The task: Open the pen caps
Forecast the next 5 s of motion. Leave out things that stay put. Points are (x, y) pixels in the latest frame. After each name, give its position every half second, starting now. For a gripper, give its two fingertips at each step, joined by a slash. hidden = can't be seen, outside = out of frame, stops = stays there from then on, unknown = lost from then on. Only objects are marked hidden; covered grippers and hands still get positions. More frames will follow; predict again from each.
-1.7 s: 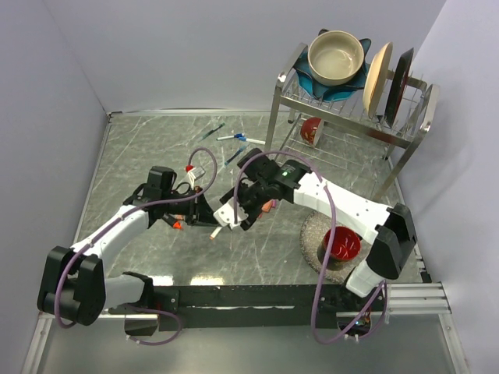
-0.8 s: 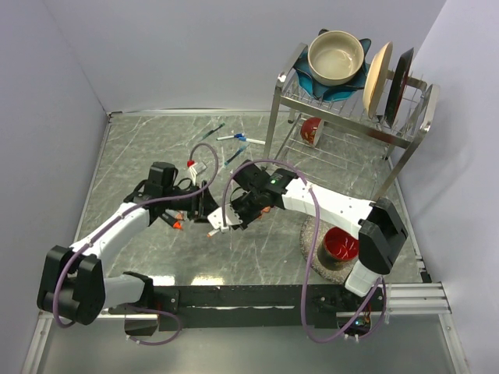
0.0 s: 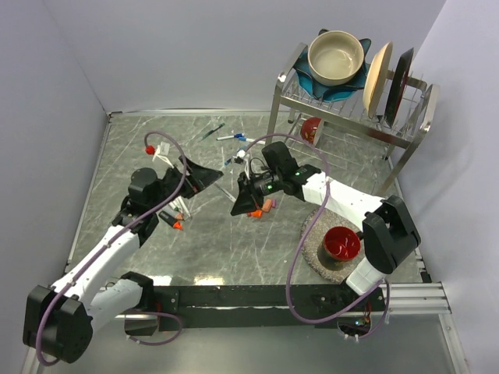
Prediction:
white pen with peach tip: (225, 192) (225, 189) (164, 155) (165, 172) (168, 189) (172, 196) (178, 196) (182, 196) stops
red pen cap: (248, 212) (248, 212) (248, 212) (248, 212) (248, 212) (248, 212) (248, 212) (248, 212) (243, 217) (237, 231) (235, 235)
robot's left gripper: (210, 180)/(221, 172) (222, 179)/(227, 175) (157, 145)/(158, 143) (153, 156)/(154, 155) (166, 190)/(167, 189) (172, 194)/(173, 192) (173, 195)/(177, 192) (171, 195)/(177, 190) (166, 186)/(175, 178) (183, 174)/(193, 168) (195, 172)/(206, 168)
robot's right gripper: (231, 213)/(232, 211) (225, 209)/(226, 208) (220, 215)/(221, 214) (229, 211)/(230, 210) (246, 214)/(247, 212) (247, 213)/(248, 211) (249, 213)/(250, 211) (250, 210)/(251, 208) (248, 209)/(251, 204) (247, 210)/(250, 204) (233, 246)/(232, 242)

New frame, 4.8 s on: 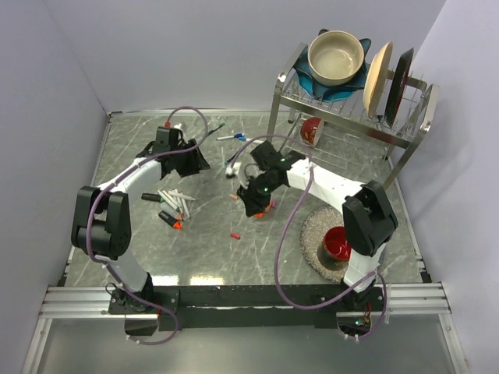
slim blue pen: (235, 156) (235, 156) (235, 156) (235, 156) (230, 161) (224, 169) (232, 201) (244, 237) (246, 239) (243, 233) (234, 210)
clear pen cap: (244, 147) (244, 147) (244, 147) (244, 147) (239, 151) (230, 158) (240, 191) (256, 229) (257, 232) (257, 228) (247, 212)
robot's left gripper: (198, 171)/(208, 167) (198, 165)/(209, 161) (228, 152)/(239, 153) (228, 156)/(234, 157) (230, 159)/(231, 159) (220, 176)/(221, 176) (225, 197)/(226, 197) (240, 240)/(241, 240) (243, 241)/(244, 241) (236, 220)/(246, 221) (209, 176)/(226, 178)
robot's right gripper: (247, 216)/(248, 211) (237, 238)/(237, 234) (259, 208)/(258, 203) (259, 209)/(259, 204) (259, 211)/(259, 206) (259, 211)/(259, 206) (260, 218)/(260, 209) (264, 236)/(259, 220) (264, 230)/(261, 222) (262, 227)/(262, 227) (248, 209)/(248, 208)

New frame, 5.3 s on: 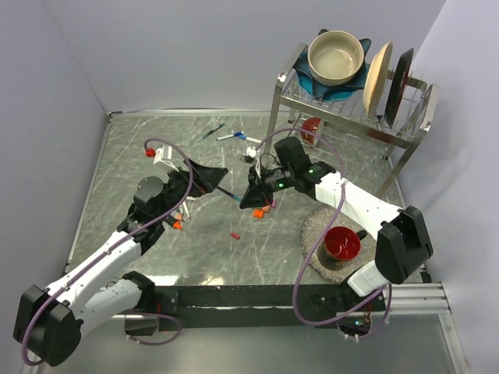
white pen with peach tip: (182, 196) hidden hidden (182, 196) (182, 196) (182, 196) (182, 196) (182, 196) (182, 196) (187, 194) (200, 189)
slim blue pen: (228, 193) (223, 186) (189, 174) (169, 174) (176, 199) (179, 203) (179, 203) (182, 206) (184, 208) stops
robot's left gripper: (211, 172)/(226, 169) (222, 175)/(225, 173) (171, 152)/(172, 152) (159, 162)/(160, 161) (172, 190)/(172, 190) (176, 196)/(176, 196) (172, 191)/(173, 190) (180, 198)/(181, 198) (179, 199)/(182, 198) (177, 200)/(183, 198) (172, 191)/(185, 187)

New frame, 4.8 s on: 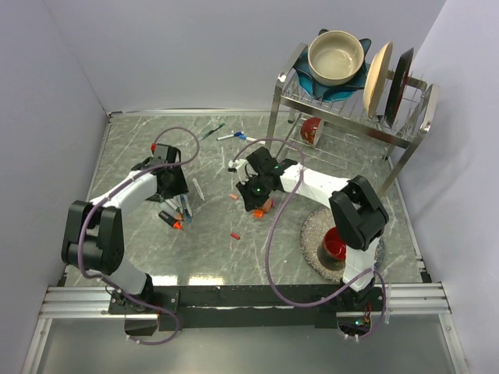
white pen with peach tip: (198, 189) (204, 188) (204, 188) (204, 188) (197, 191) (189, 192) stops
robot's left gripper: (173, 196)/(185, 192) (181, 185)/(194, 180) (209, 179)/(212, 178) (209, 185)/(210, 185) (201, 188)/(202, 187) (191, 191)/(192, 190) (183, 160)/(195, 157) (187, 139)/(200, 143) (196, 135)/(207, 142) (201, 137)/(206, 140) (200, 143)/(202, 144)
robot's right gripper: (248, 209)/(249, 208) (249, 209)/(252, 206) (248, 208)/(251, 204) (247, 204)/(250, 200) (247, 204)/(251, 200) (248, 202)/(251, 198) (249, 204)/(252, 200) stops

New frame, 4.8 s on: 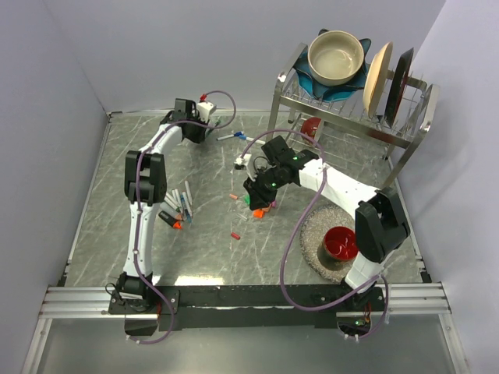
slim green pen: (211, 130) (209, 142) (207, 157) (213, 174) (224, 185) (227, 187) (226, 187) (224, 188) (225, 194) (226, 199) (221, 195)
clear pen cap: hidden hidden (203, 177) (211, 188) (221, 199) hidden hidden hidden (232, 206) (233, 210) (231, 204)
robot's left gripper: (202, 139)/(204, 140) (193, 152)/(195, 152) (196, 159)/(198, 159) (208, 197)/(209, 197) (220, 204)/(221, 203) (225, 207)/(226, 207) (231, 209)/(232, 208) (230, 206)/(237, 205) (222, 194)/(229, 192) (230, 193)/(230, 193) (217, 181)/(217, 180)
robot's right gripper: (251, 208)/(253, 204) (251, 206)/(253, 201) (243, 208)/(245, 203) (230, 205)/(237, 202) (224, 198)/(232, 198) (226, 197)/(231, 197) (227, 198)/(228, 198) (226, 200)/(227, 200) (229, 209)/(229, 209) (230, 211)/(230, 211) (228, 213)/(230, 210)

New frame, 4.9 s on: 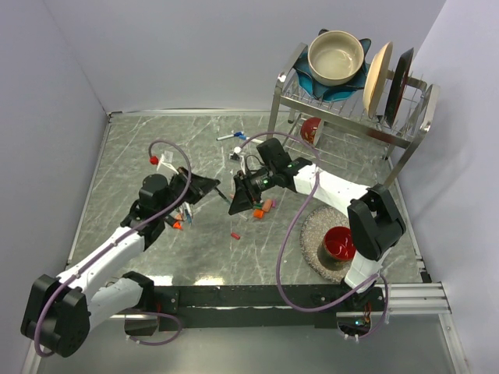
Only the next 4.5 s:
slim green pen: (221, 195) (221, 198) (218, 199) (176, 185) (163, 193) (166, 209) stops
clear pen cap: (232, 204) (231, 207) (228, 208) hidden hidden hidden hidden hidden hidden (245, 211)
robot's left gripper: (218, 182)/(218, 181) (216, 185)/(216, 184) (215, 188)/(215, 188) (162, 174)/(162, 173) (151, 191)/(151, 190) (158, 203)/(159, 202) (158, 207)/(161, 203) (157, 208)/(161, 200) (159, 200)/(170, 183) (170, 187)/(183, 173)
robot's right gripper: (228, 213)/(230, 210) (229, 214)/(231, 210) (228, 213)/(228, 213) (223, 217)/(223, 217) (229, 215)/(230, 215) (231, 213)/(232, 213) (232, 213)/(232, 213) (239, 207)/(240, 207) (251, 207)/(251, 207) (248, 206)/(250, 204)

